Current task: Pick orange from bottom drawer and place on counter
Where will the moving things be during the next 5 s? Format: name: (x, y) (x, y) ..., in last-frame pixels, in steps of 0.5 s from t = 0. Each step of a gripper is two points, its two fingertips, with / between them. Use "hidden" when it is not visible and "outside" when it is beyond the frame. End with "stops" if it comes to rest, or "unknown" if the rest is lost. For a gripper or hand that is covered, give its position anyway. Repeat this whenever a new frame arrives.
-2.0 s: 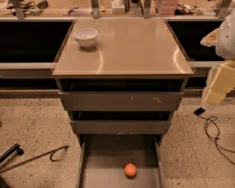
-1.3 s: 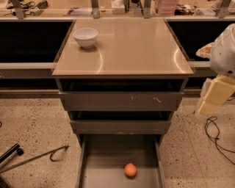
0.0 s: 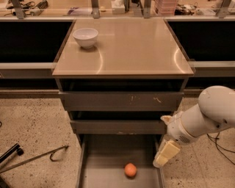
robot gripper with yellow fingers: (156, 165)/(161, 118) (152, 176)/(160, 132) (147, 182)/(157, 143) (143, 183)/(154, 150) (138, 184)/(148, 152) (132, 184)/(143, 156) (125, 186)/(140, 160) (124, 185)/(138, 160) (122, 184)/(135, 160) (118, 181)/(131, 158) (117, 181)/(131, 159)

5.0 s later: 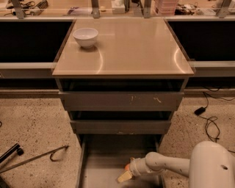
orange: (130, 170) (130, 170) (130, 170) (130, 171) (127, 172) (128, 170) (130, 162) (131, 150) (130, 148) (131, 148) (134, 144)
robot gripper with yellow fingers: (117, 181)/(131, 159) (118, 181)/(132, 160) (119, 180)/(133, 161) (119, 179)/(131, 163) (120, 176)/(127, 167) (121, 173)/(128, 164) (124, 164)/(130, 156) (127, 152)/(131, 143) (126, 150)/(129, 141) (127, 150)/(130, 140) (129, 148)/(132, 136)

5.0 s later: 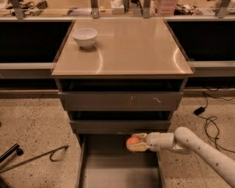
orange: (134, 144) (133, 135) (132, 130) (132, 128) (136, 121) (140, 105) (141, 95) (141, 76) (141, 57) (142, 42) (142, 32)
robot gripper with yellow fingers: (129, 148)/(132, 136) (128, 139)/(131, 126) (127, 134)/(129, 120) (127, 132)/(130, 118) (129, 127)/(133, 111) (131, 112)/(137, 94) (133, 103)/(137, 84) (133, 84)/(138, 65) (134, 65)/(139, 46) (134, 50)/(140, 30) (133, 40)/(140, 21)

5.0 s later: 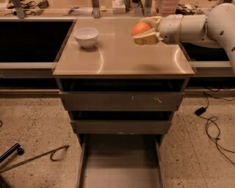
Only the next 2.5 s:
orange: (142, 32) (136, 41) (132, 48) (130, 53) stops
robot gripper with yellow fingers: (133, 40)/(140, 21) (128, 45)/(136, 30) (124, 51)/(132, 38) (122, 55)/(129, 43) stops

